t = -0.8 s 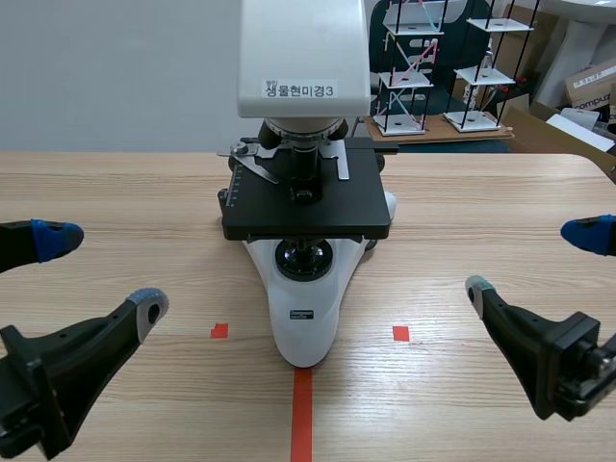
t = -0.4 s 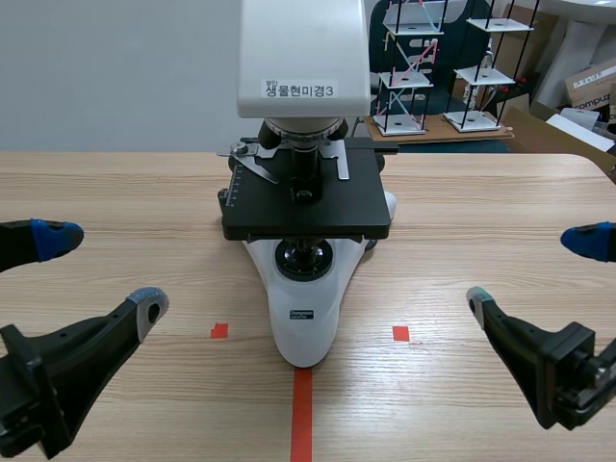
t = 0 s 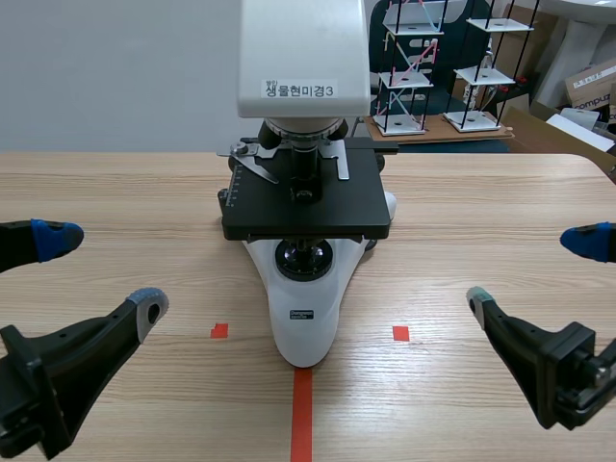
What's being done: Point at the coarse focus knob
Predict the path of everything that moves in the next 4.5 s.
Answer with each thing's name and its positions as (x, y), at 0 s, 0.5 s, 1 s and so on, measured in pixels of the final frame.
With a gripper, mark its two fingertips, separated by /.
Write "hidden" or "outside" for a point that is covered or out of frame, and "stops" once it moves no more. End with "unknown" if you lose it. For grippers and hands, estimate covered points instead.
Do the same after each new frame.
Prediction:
robot's right gripper: (483, 293)/(570, 235) (558, 161)/(558, 161) outside (450, 36)/(451, 36) (412, 77)/(412, 77) stops

